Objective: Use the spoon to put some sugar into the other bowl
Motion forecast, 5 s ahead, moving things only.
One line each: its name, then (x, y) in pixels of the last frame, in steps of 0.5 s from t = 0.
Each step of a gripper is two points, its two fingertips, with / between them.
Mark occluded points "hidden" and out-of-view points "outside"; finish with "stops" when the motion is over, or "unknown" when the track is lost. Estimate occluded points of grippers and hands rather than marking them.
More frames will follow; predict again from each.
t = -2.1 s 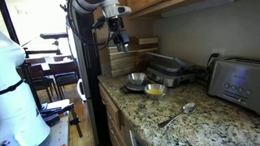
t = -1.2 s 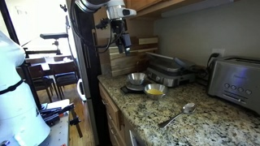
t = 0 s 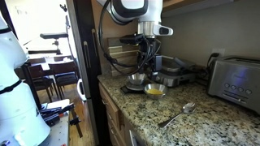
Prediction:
metal spoon: (179, 115) (179, 115) (179, 115) (179, 115) (179, 115) (179, 115) (179, 115) (179, 115) (177, 112) (177, 110) (178, 109)
black robot gripper: (142, 76)/(154, 80) (145, 78)/(157, 83) (155, 88)/(170, 96) (166, 99)/(184, 109) (164, 100)/(183, 112) (168, 104)/(186, 117) (176, 109)/(187, 117) (181, 112)/(184, 115) (180, 110)/(182, 111) (179, 106)/(181, 108) (179, 103)/(181, 105)

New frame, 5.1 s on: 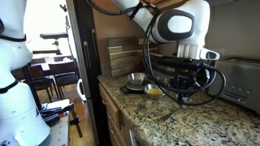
metal spoon: (178, 109) (178, 110) (178, 111) (178, 111) (178, 111) (178, 111) (178, 109) (177, 106) (173, 93) (157, 84) (152, 86)
black robot gripper: (179, 103)/(181, 104) (181, 116)/(183, 117) (177, 105)/(185, 110) (173, 103)/(186, 111) (170, 104)/(185, 115) (175, 108)/(181, 113) (176, 107)/(180, 110) (177, 105)/(179, 107) (173, 93)/(175, 94) (155, 84)/(157, 85) (151, 85)/(153, 86)

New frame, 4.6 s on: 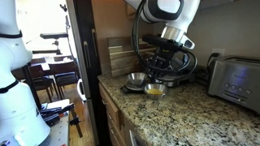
metal spoon: (154, 83) (152, 86) (151, 87) (154, 86) (157, 85) (157, 89) (158, 91) (161, 90) (164, 91) stops
black robot gripper: (152, 83)/(154, 84) (151, 86)/(153, 86) (151, 86)/(152, 87) (153, 86)/(155, 87) (156, 86)/(158, 86) (156, 89)/(158, 89) (157, 91)/(158, 91) (160, 91)/(162, 90) (164, 92)/(166, 91) stops

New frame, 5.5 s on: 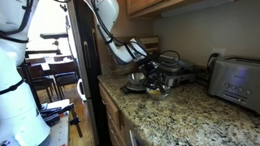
metal spoon: (162, 93) (159, 94) (156, 94) (153, 96) (151, 95) (149, 91) (147, 87) (148, 86) (147, 83) (146, 79) (144, 76)
steel bowl of yellow sugar: (157, 92) (156, 92) (154, 92) (152, 92) (151, 92) (153, 90) (156, 92) stops
black robot gripper: (162, 94)/(164, 93) (159, 95)/(161, 94) (156, 95)/(157, 95) (151, 96)/(153, 96) (149, 96)/(151, 96) (148, 91)/(150, 91) (146, 87)/(148, 87) (147, 86)/(149, 86) (146, 83)/(148, 83) (144, 78)/(146, 78) (143, 76)/(144, 76)

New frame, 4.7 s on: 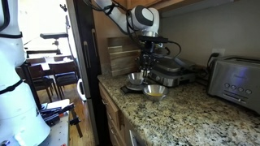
metal spoon: (145, 77) (143, 76) (145, 76) (145, 75) (146, 74) (146, 73) (146, 72) (146, 71) (145, 70) (146, 66) (147, 62)
black robot gripper: (144, 77)/(146, 77) (142, 76)/(144, 76) (144, 76)/(146, 76) (145, 76)/(146, 75) (146, 75)/(147, 74) (146, 74)/(147, 73) (146, 73)/(147, 72) (146, 71)/(146, 70) (145, 70)/(146, 68) (147, 66)/(147, 65) (147, 62)/(148, 61)

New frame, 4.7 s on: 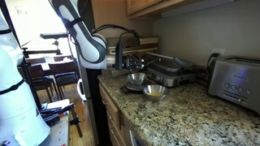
metal spoon: (147, 64) (147, 60) (148, 60) (155, 62) (161, 64) (160, 75) (161, 85) (164, 91) (171, 99) (175, 112) (177, 119)
black robot gripper: (147, 64)/(148, 63) (147, 60)/(148, 59) (149, 61)/(149, 59) (155, 63)/(155, 61) (160, 65)/(161, 64) (160, 76)/(162, 75) (161, 85)/(162, 85) (164, 89)/(166, 90) (171, 97)/(173, 98) (176, 110)/(178, 111) (177, 116)/(181, 118)

